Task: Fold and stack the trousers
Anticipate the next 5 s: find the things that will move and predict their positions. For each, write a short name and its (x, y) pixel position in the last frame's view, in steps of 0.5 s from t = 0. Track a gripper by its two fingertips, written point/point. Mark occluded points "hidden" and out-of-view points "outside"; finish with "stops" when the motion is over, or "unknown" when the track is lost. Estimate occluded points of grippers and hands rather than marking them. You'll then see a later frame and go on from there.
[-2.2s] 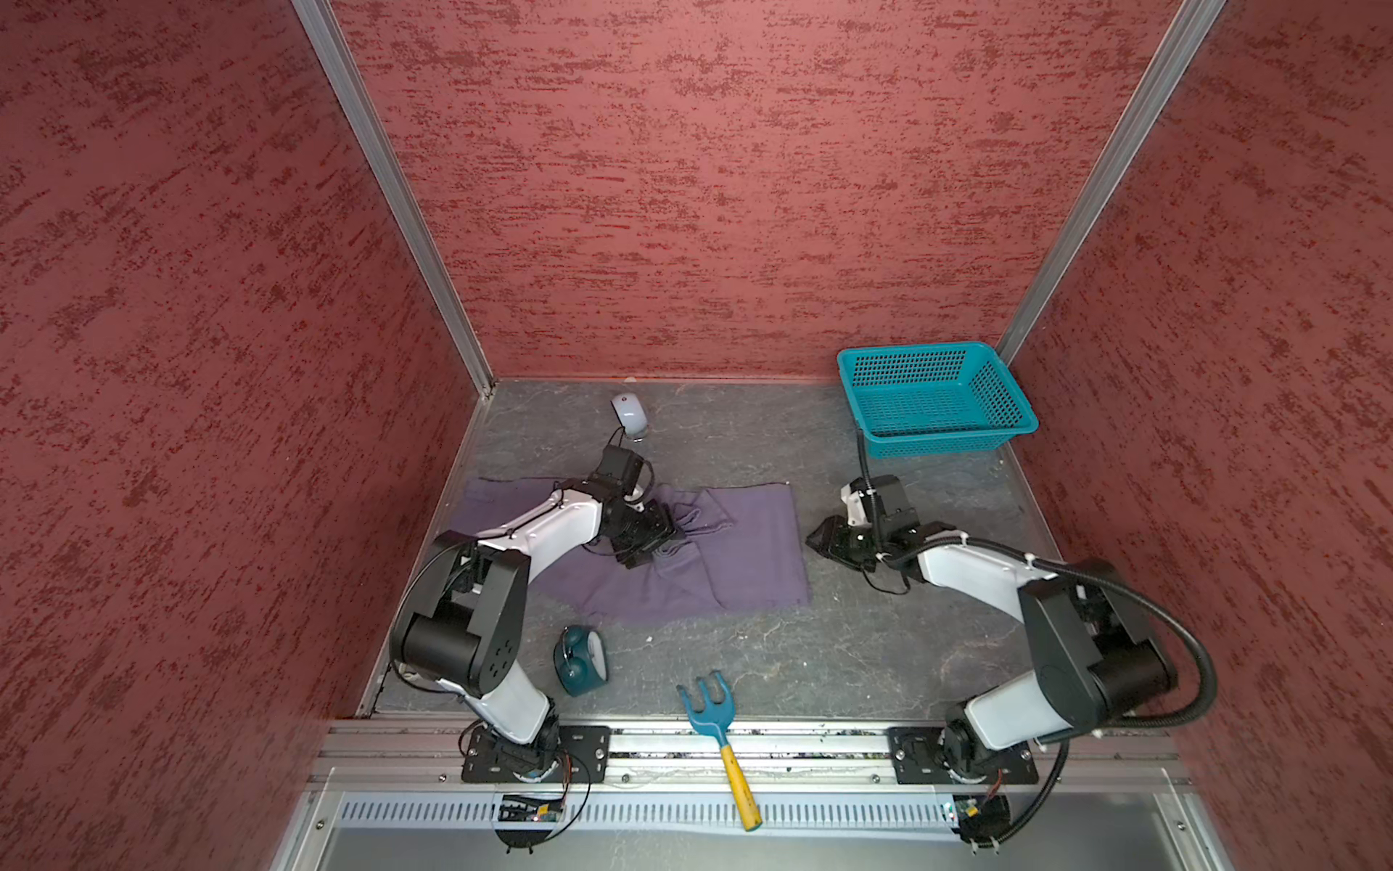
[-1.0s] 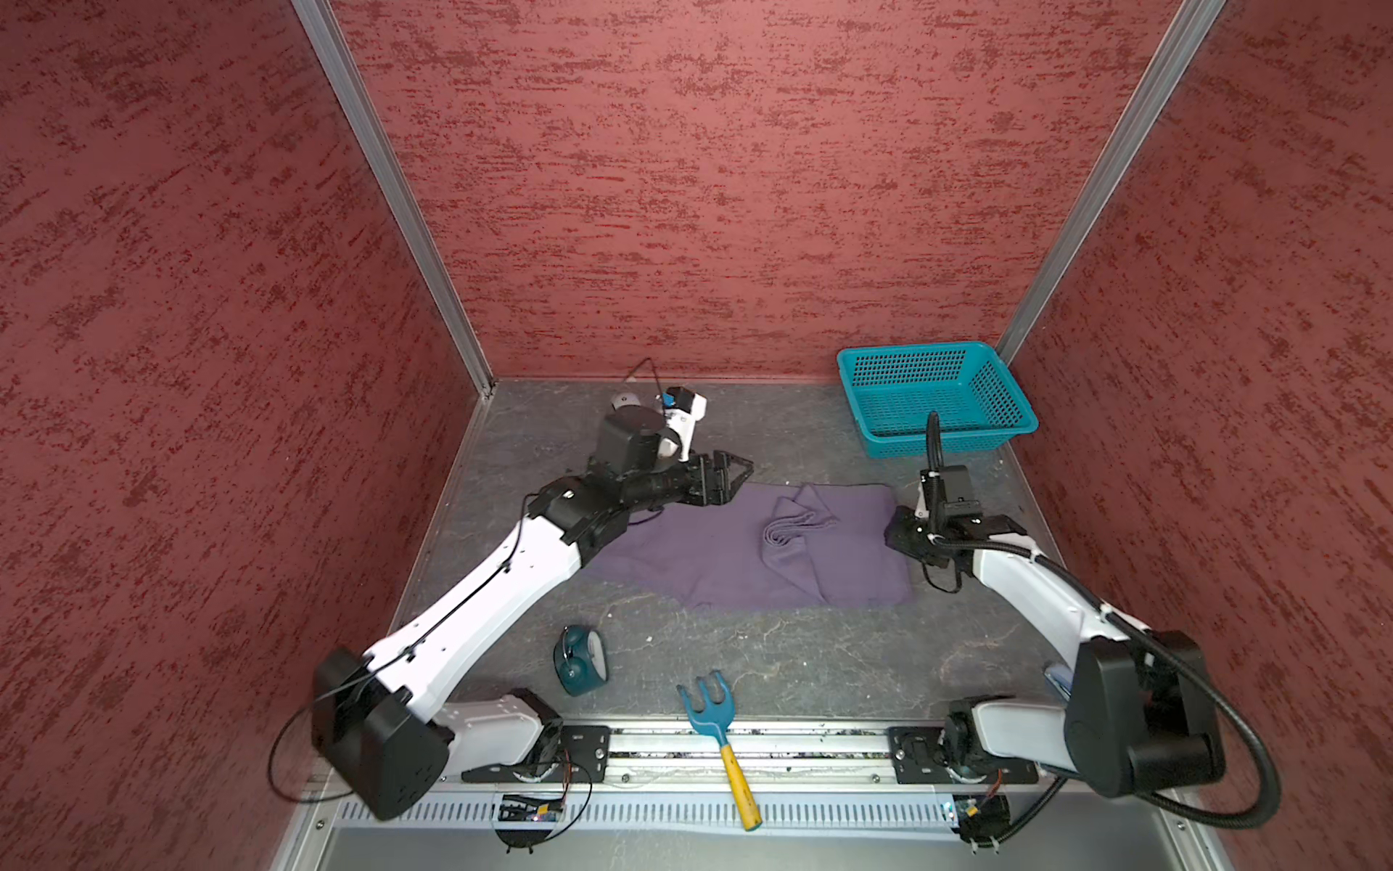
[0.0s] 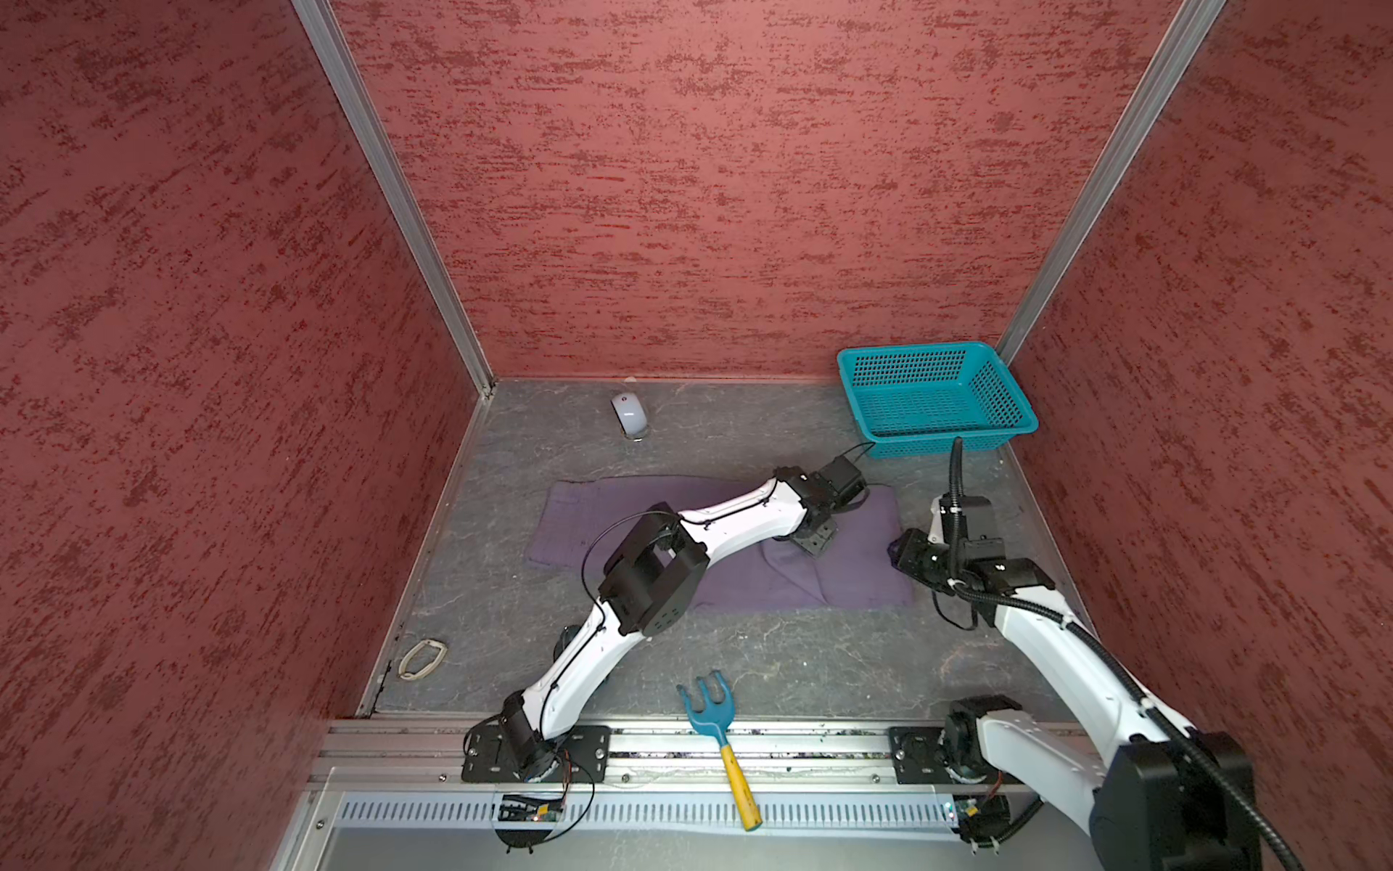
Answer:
robot's left gripper: (785, 519)/(814, 540) (732, 509)/(754, 513) (695, 524)/(724, 519) (680, 523)/(706, 514) (669, 520)/(693, 509) (682, 516)/(704, 504) (676, 524)/(696, 511) (674, 535)/(694, 522) (676, 532)/(696, 519) (701, 513)/(729, 497) (710, 523)/(740, 512)
robot's right gripper: (889, 548)/(908, 558) (893, 561)/(912, 573) (846, 558)/(863, 565) (777, 525)/(795, 531) (714, 582)/(730, 580) (735, 536)/(750, 534) (738, 580)/(754, 575) (750, 578)/(751, 577) (744, 568)/(745, 567) (725, 619)/(740, 612) (807, 552)/(829, 553)

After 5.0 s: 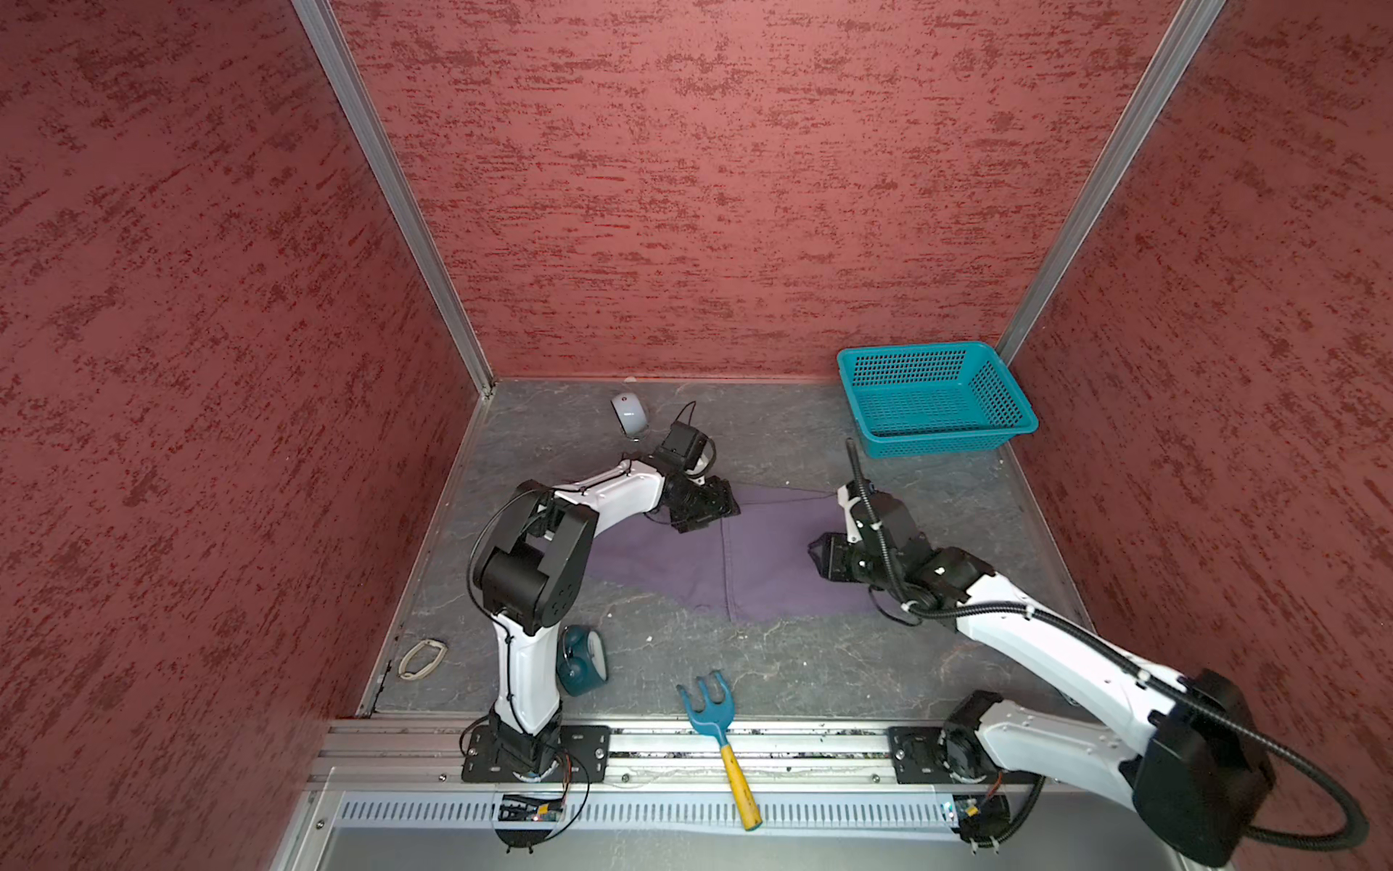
purple trousers: (727, 549) (727, 549) (728, 547) (729, 545) (729, 544) (729, 544) (729, 544) (729, 544) (807, 551) (848, 556) (843, 556)
robot's left gripper: (710, 524)/(740, 512) (732, 518)/(747, 513) (741, 504)/(743, 504) (701, 492)/(741, 482) (700, 538)/(717, 534) (733, 597)/(766, 600) (721, 586)/(751, 585) (638, 544)/(665, 530) (615, 549)/(640, 531) (620, 556)/(644, 536) (642, 558)/(665, 540)
robot's right gripper: (807, 552)/(829, 553) (830, 561)/(850, 566) (833, 562)/(852, 568) (834, 564)/(854, 570) (798, 572)/(815, 571) (862, 552)/(888, 559) (881, 576)/(908, 590) (892, 573)/(911, 589) (943, 557)/(944, 558) (981, 496)/(982, 497) (867, 486)/(868, 487)

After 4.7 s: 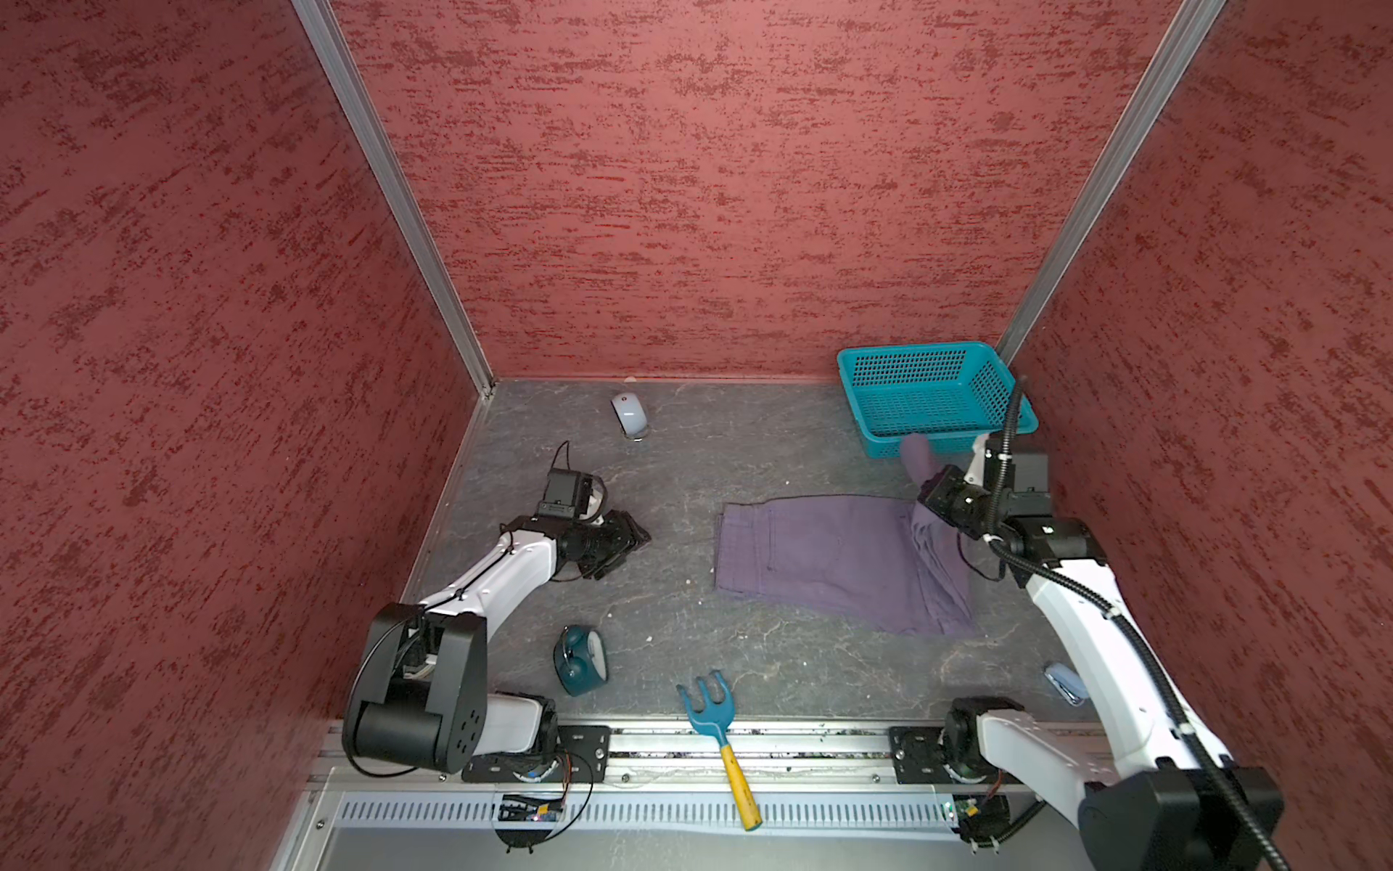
purple trousers: (855, 557) (832, 556) (819, 557) (821, 553) (821, 553) (819, 553) (805, 550) (772, 550) (758, 554) (757, 555) (729, 549)
robot's left gripper: (627, 558)/(650, 539) (661, 566)/(684, 550) (679, 560)/(702, 544) (683, 556)/(709, 540) (729, 541)/(758, 531) (750, 541)/(757, 540) (745, 516)/(747, 516) (722, 528)/(723, 528) (630, 574)/(662, 557) (650, 568)/(690, 551) (650, 551)/(654, 549)
robot's right gripper: (924, 486)/(924, 486) (824, 489)/(825, 489) (763, 532)/(764, 532) (710, 571)/(726, 566) (857, 513)/(871, 519) (871, 523)/(885, 530) (878, 523)/(892, 531) (869, 535)/(882, 542) (860, 541)/(875, 550) (847, 556)/(864, 565) (819, 561)/(833, 567)

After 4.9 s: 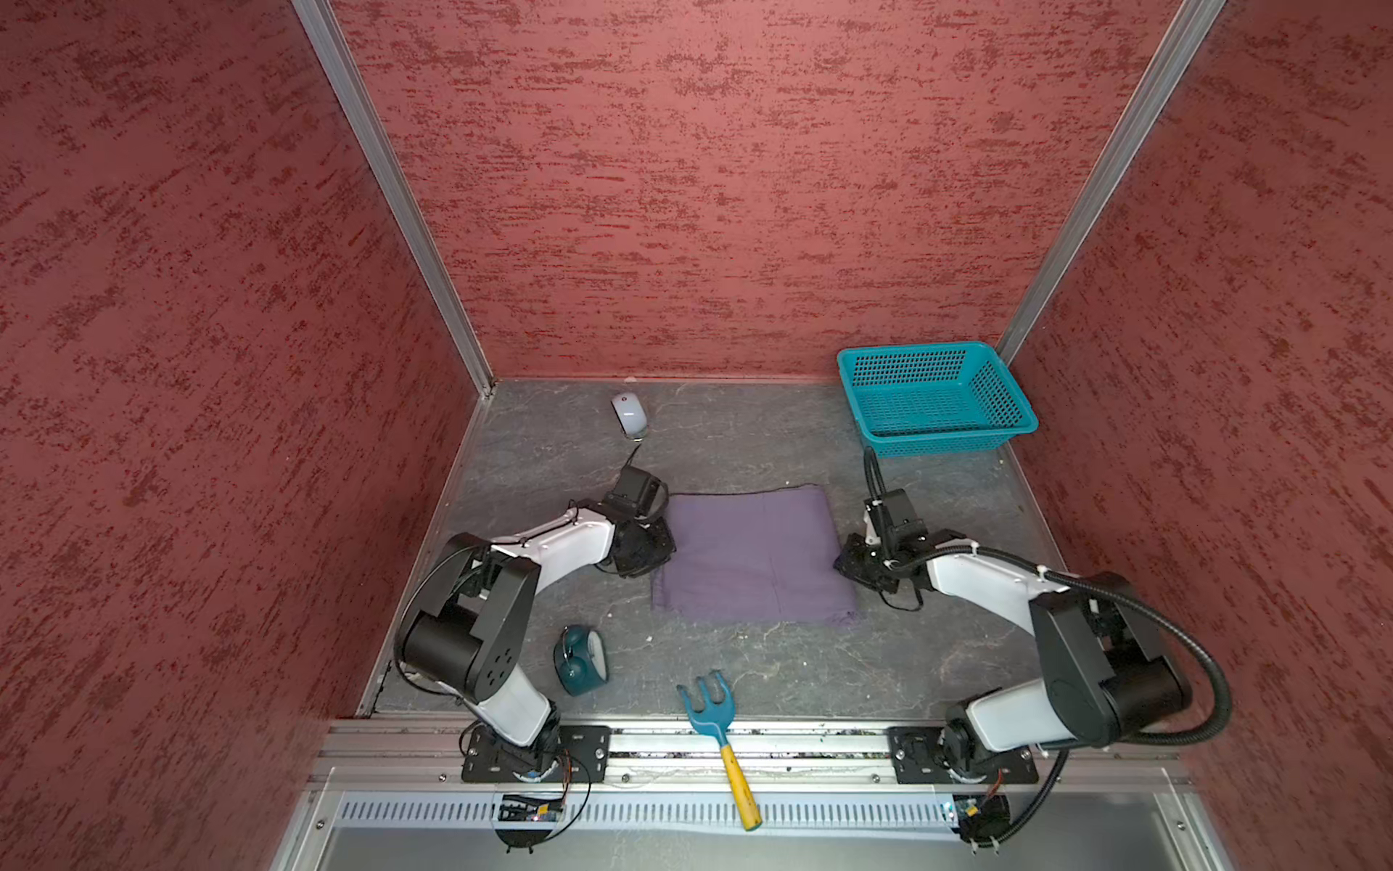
purple trousers: (757, 555) (651, 533) (603, 529) (601, 529) (580, 516) (562, 505) (556, 498) (550, 475) stops
robot's left gripper: (661, 561)/(668, 557) (558, 526)/(582, 504) (600, 534)/(618, 523) (622, 557)/(635, 548) (583, 537)/(593, 525) (605, 531)/(628, 514) (578, 553)/(611, 528) (568, 509)/(591, 486) (580, 498)/(604, 477) (600, 499)/(630, 474) (553, 461)/(595, 428)
robot's right gripper: (833, 566)/(847, 573) (721, 542)/(734, 545) (704, 523)/(717, 524) (802, 515)/(823, 518) (855, 503)/(878, 511) (860, 505)/(883, 514) (860, 506)/(884, 515) (865, 511)/(889, 521) (860, 512)/(884, 522) (864, 507)/(888, 517) (882, 478)/(937, 498)

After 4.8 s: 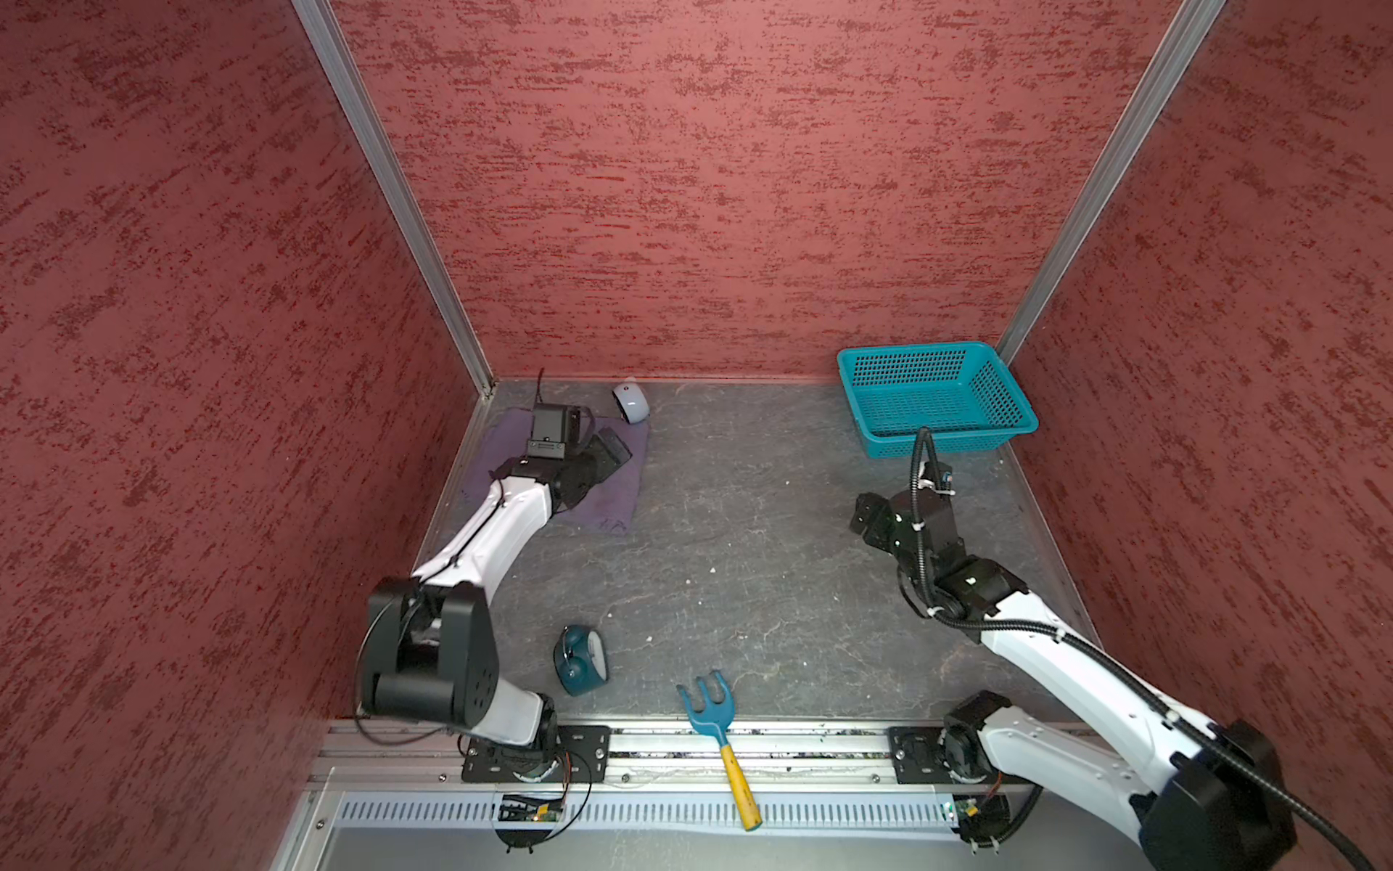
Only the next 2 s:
robot's left gripper: (588, 481)/(626, 448) (508, 498)/(555, 467) (512, 542)/(566, 522) (492, 510)/(543, 490) (502, 500)/(555, 486)
robot's right gripper: (861, 498)/(909, 517) (908, 479)/(970, 494) (935, 529)/(993, 550) (941, 500)/(995, 522) (920, 486)/(972, 500)

